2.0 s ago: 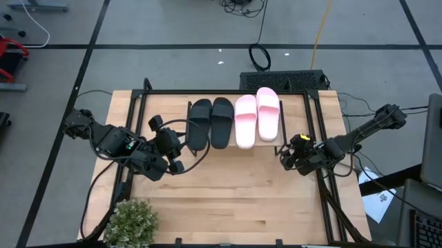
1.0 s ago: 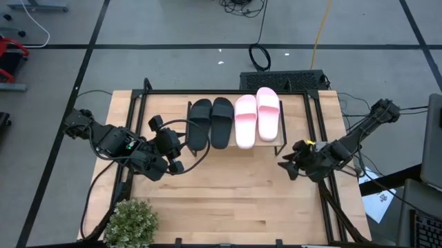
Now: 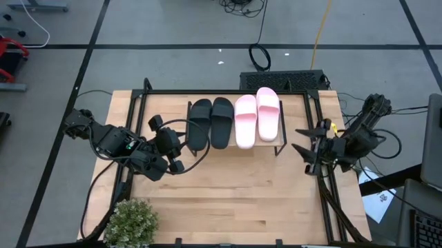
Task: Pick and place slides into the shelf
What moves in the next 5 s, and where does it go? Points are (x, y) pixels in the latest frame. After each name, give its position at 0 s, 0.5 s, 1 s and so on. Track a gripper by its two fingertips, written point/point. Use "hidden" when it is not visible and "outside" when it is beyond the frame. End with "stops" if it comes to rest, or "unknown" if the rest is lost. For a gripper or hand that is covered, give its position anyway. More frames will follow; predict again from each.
robot's left gripper: (187, 133)/(190, 140) (212, 152)/(213, 158) (219, 146)/(220, 152) (219, 132)/(221, 138) (212, 119)/(214, 125) (202, 115)/(204, 121) stops
robot's right gripper: (291, 145)/(295, 132) (289, 146)/(294, 133) (286, 151)/(290, 138) (275, 123)/(283, 115) (271, 103)/(278, 97) (272, 100)/(277, 94) (273, 98)/(280, 92) (275, 109)/(284, 104) (273, 113)/(281, 105) (271, 111)/(280, 103) (294, 89)/(305, 79)

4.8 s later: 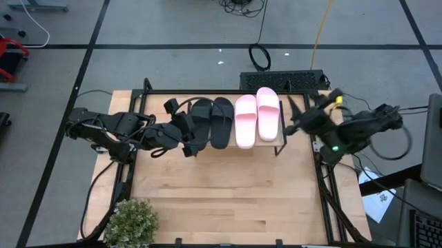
robot's left gripper: (201, 117)/(203, 123) (200, 116)/(203, 123) (200, 115)/(203, 121) (203, 114)/(206, 121) (205, 118)/(207, 124) (203, 116)/(205, 123) (164, 81)/(168, 88) (173, 92)/(175, 100) (188, 105)/(190, 113) stops
robot's right gripper: (287, 96)/(297, 88) (305, 80)/(317, 70) (320, 67)/(332, 57) (291, 96)/(302, 88) (284, 101)/(294, 93) (267, 122)/(275, 112) (297, 105)/(307, 90) (283, 119)/(282, 106) (271, 125)/(271, 114) (259, 123)/(260, 113) (272, 125)/(274, 116)

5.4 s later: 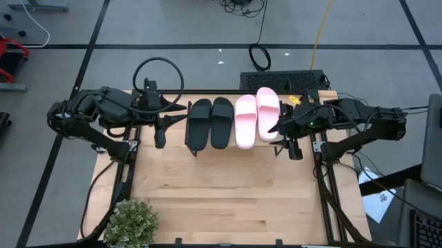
robot's right gripper: (270, 143)/(268, 133) (267, 146)/(265, 136) (267, 123)/(269, 113) (269, 118)/(271, 110) (272, 113)/(274, 105) (272, 107)/(273, 104) (271, 105)/(272, 105) (273, 106)/(273, 106) (271, 107)/(271, 106) (270, 108)/(270, 108) (270, 111)/(270, 111)

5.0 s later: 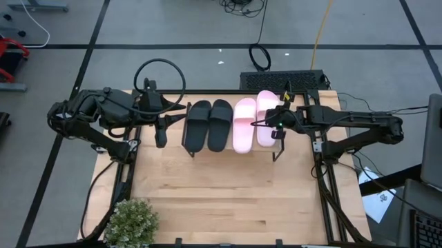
robot's left gripper: (187, 107)/(188, 115) (187, 107)/(188, 115) (187, 107)/(189, 115) (186, 106)/(188, 113) (186, 106)/(188, 113) (186, 106)/(188, 113) (186, 106)/(188, 113) (186, 106)/(188, 113) (186, 106)/(188, 113) (186, 106)/(188, 113) (179, 98)/(182, 106)
robot's right gripper: (270, 111)/(270, 111) (271, 111)/(271, 111) (270, 114)/(270, 114) (270, 117)/(270, 117) (270, 118)/(270, 118) (269, 120)/(269, 120) (269, 124)/(269, 124) (270, 125)/(270, 125) (268, 119)/(269, 114) (269, 119)/(271, 110) (273, 108)/(277, 99)

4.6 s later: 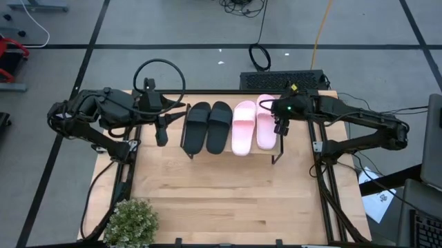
robot's left gripper: (186, 105)/(188, 113) (177, 100)/(179, 107) (146, 121)/(146, 127) (157, 161)/(155, 167) (165, 175)/(163, 181) (174, 174)/(172, 180) (167, 165)/(165, 170) (168, 172)/(165, 177) stops
robot's right gripper: (270, 116)/(273, 107) (274, 109)/(278, 99) (308, 158)/(301, 148) (317, 175)/(305, 167) (325, 178)/(314, 170) (319, 177)/(308, 168) (319, 179)/(308, 172) (308, 180)/(298, 172) (308, 185)/(298, 178) stops

